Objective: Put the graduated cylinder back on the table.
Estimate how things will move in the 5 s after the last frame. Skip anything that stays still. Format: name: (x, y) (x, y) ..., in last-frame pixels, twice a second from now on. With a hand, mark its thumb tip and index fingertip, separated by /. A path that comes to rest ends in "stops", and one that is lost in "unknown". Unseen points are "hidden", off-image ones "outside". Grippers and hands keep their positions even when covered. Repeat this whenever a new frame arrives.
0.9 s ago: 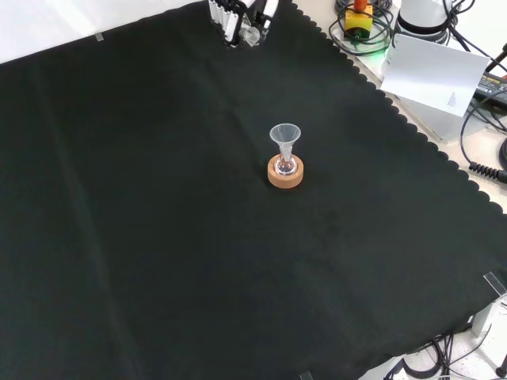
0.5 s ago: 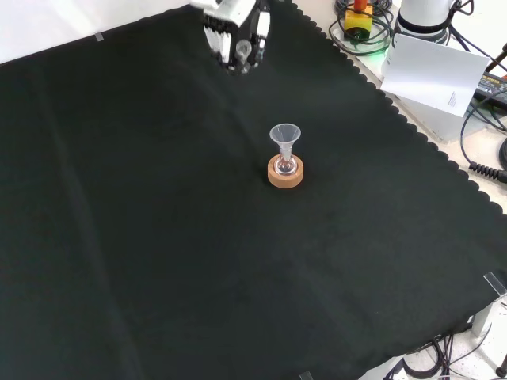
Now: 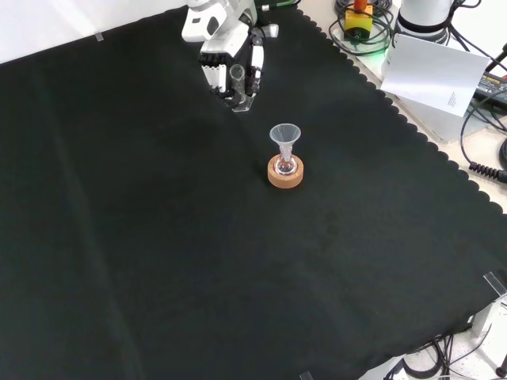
clear glass graduated cylinder: (239, 87) (224, 103) (211, 117) (204, 130) (199, 139) (196, 142) (196, 142) (195, 143) stops
white and black robot hand: (251, 93)/(229, 96) (237, 109)/(214, 112) (221, 126)/(201, 129) (215, 139)/(194, 141) (211, 148)/(189, 149) (208, 151)/(187, 151) (208, 152)/(183, 153) (208, 154)/(177, 155) (207, 148)/(165, 150) (208, 131)/(158, 131) (214, 97)/(160, 91)

